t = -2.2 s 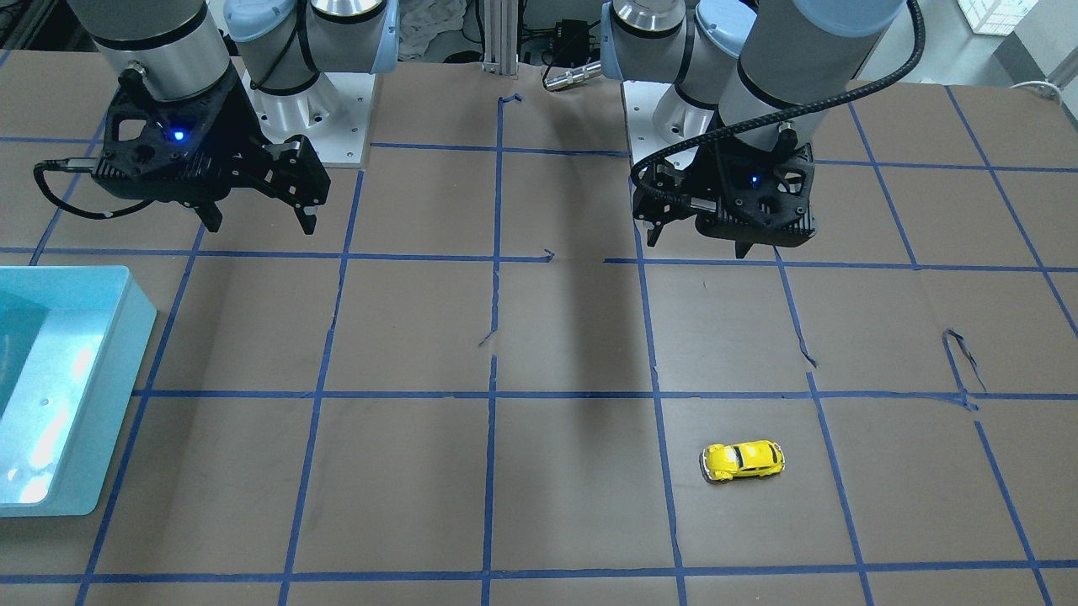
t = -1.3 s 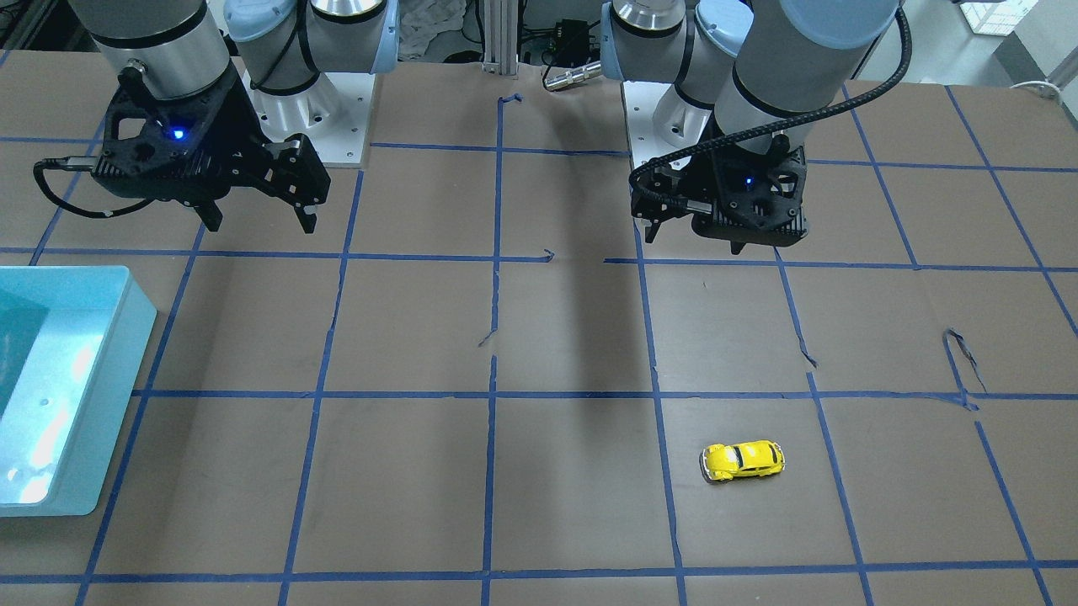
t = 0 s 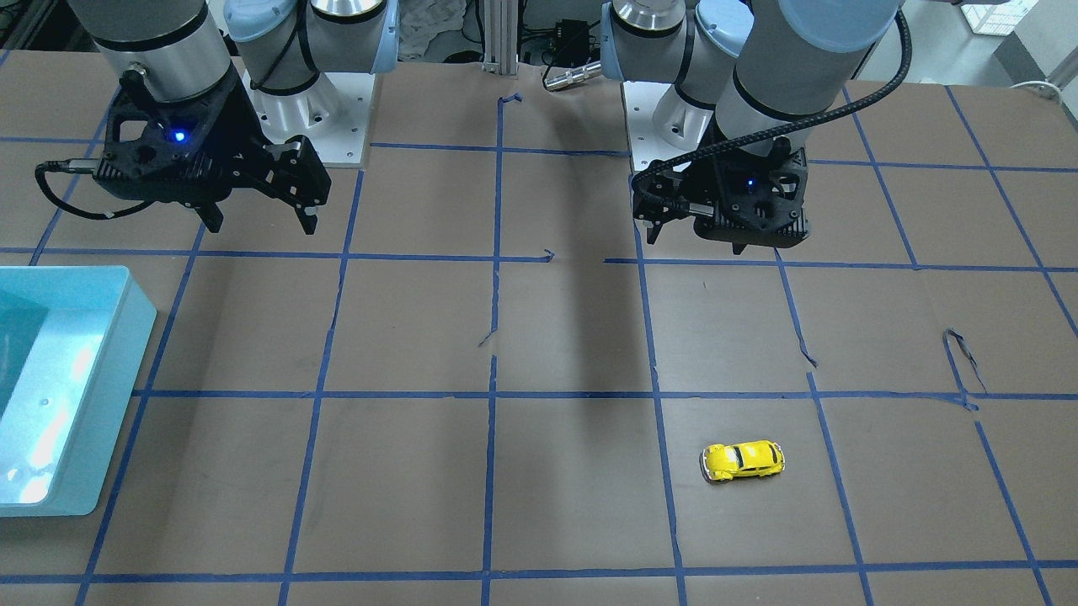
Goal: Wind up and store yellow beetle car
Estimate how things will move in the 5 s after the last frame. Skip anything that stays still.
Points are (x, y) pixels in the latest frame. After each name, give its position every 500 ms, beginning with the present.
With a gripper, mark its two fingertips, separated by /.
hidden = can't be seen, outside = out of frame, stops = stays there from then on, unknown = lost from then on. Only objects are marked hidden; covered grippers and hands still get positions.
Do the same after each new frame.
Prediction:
robot's left gripper: (731, 247)/(653, 239) (732, 248)/(655, 239) (733, 250)/(655, 242) (750, 266)/(673, 265) (747, 256)/(679, 278) (743, 256)/(703, 305) (758, 283)/(754, 348) (754, 364)/(768, 432) (734, 402)/(756, 467) (729, 411)/(747, 474) (724, 424)/(742, 483)

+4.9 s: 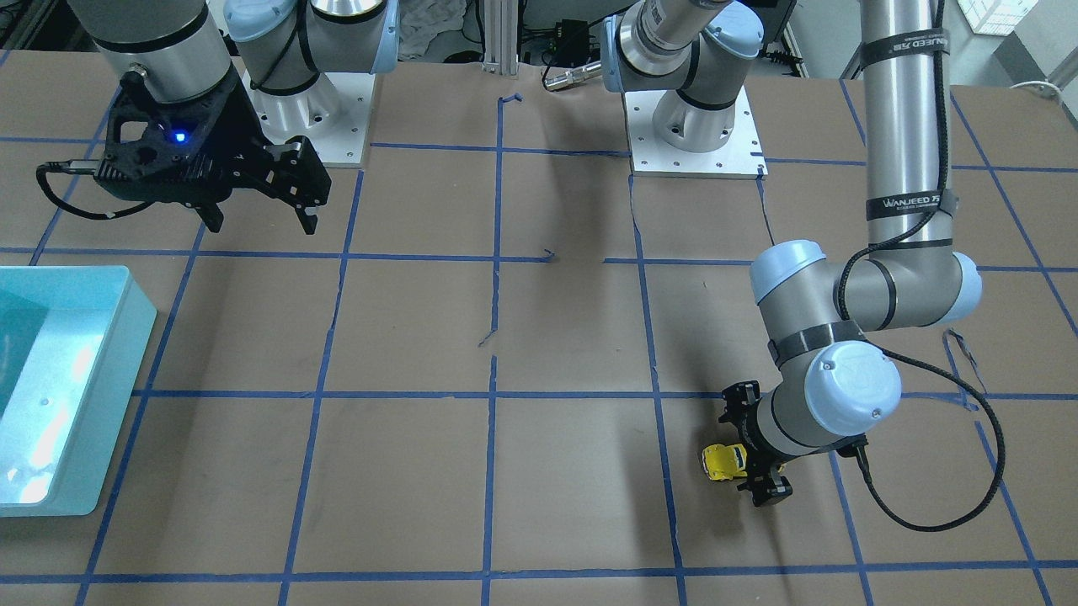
yellow beetle toy car: (743, 460) (738, 467) (732, 475) (725, 469) (717, 460) (716, 453) (738, 456) (757, 454) (773, 451) (787, 448) (800, 445)
robot's left gripper: (725, 423)/(743, 483) (729, 436)/(742, 479) (729, 459)/(740, 489) (698, 457)/(702, 487) (694, 441)/(695, 471) (704, 442)/(707, 472) (725, 444)/(730, 474) (744, 444)/(749, 473) (762, 440)/(767, 469) (777, 435)/(782, 464) (791, 431)/(796, 460)

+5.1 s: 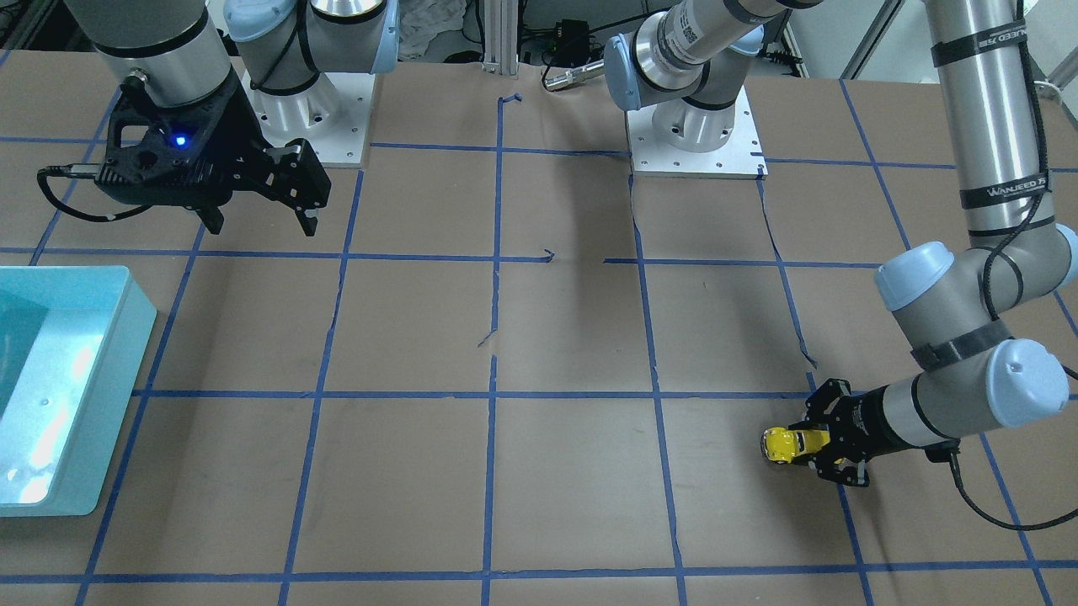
yellow beetle toy car: (802, 444) (803, 443) (745, 441) (677, 439) (558, 434) (409, 429) (259, 424) (229, 423) stops
robot's left gripper: (792, 431)/(797, 460) (793, 429)/(798, 458) (796, 424)/(802, 461) (805, 405)/(812, 467) (829, 385)/(806, 440) (827, 331)/(767, 358) (782, 314)/(714, 331) (778, 305)/(703, 312) (775, 291)/(700, 294) (768, 286)/(694, 289) (762, 279)/(690, 281)
robot's right gripper: (309, 229)/(223, 227) (309, 229)/(223, 227) (309, 229)/(223, 227) (309, 229)/(223, 227) (309, 230)/(223, 228) (308, 231)/(222, 228) (309, 224)/(225, 221) (315, 233)/(232, 246) (341, 309)/(262, 329) (358, 315)/(293, 353) (329, 325)/(289, 382)

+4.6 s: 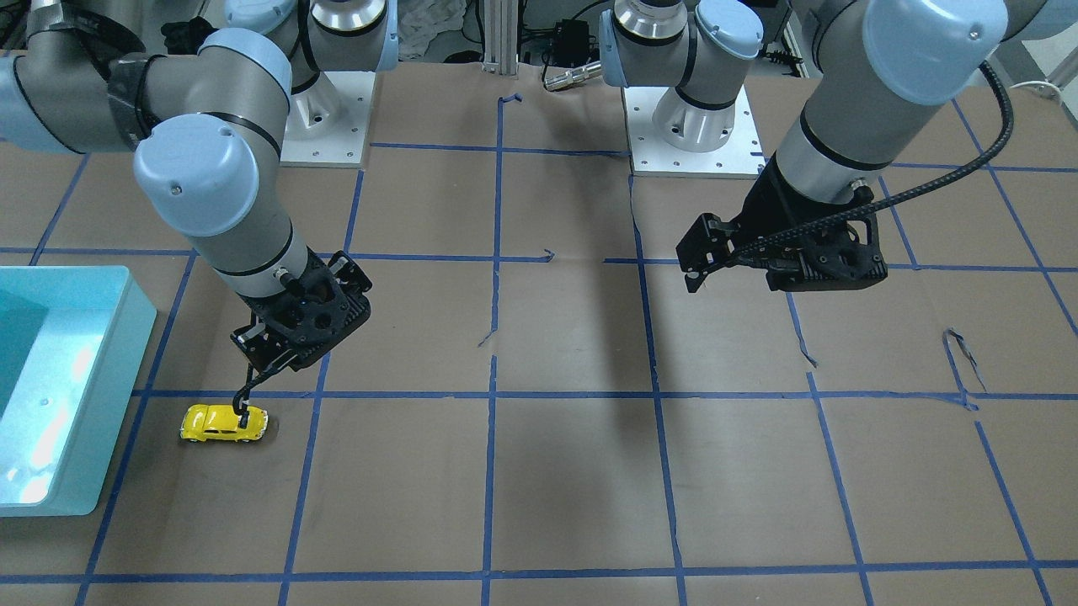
yellow beetle toy car: (224, 423) (224, 423) (224, 423) (224, 423) (224, 423) (223, 422) (221, 421) (189, 431) (141, 428) (82, 406) (23, 383)
robot's left gripper: (765, 284)/(692, 286) (762, 277)/(689, 280) (762, 275)/(689, 277) (768, 271)/(694, 275) (771, 250)/(696, 251) (771, 234)/(696, 234) (772, 231)/(696, 231) (772, 229)/(697, 229) (769, 230)/(695, 230) (768, 228)/(694, 228) (768, 218)/(694, 218)
robot's right gripper: (354, 314)/(297, 361) (306, 332)/(270, 391) (235, 355)/(213, 419) (215, 382)/(200, 445) (225, 381)/(212, 443) (229, 386)/(218, 443) (225, 403)/(219, 433) (193, 415)/(184, 447) (120, 413)/(110, 446) (12, 384)/(2, 416) (2, 369)/outside

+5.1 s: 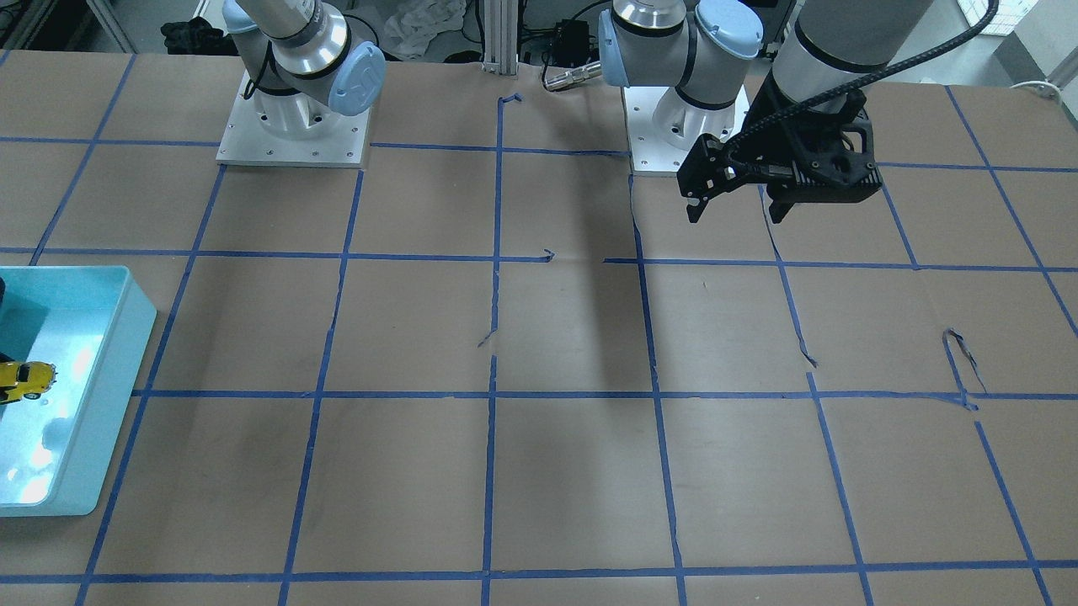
yellow beetle toy car: (15, 380) (29, 386) (42, 391) stops
robot's right gripper: (5, 369)/outside (27, 370)/(22, 399) (24, 350)/(6, 400) (20, 310)/outside (91, 264)/(20, 333) (242, 199)/(161, 255) (346, 174)/(258, 204) (334, 198)/(239, 222) (333, 220)/(240, 230) (314, 219)/(219, 221) (315, 214)/(221, 213)

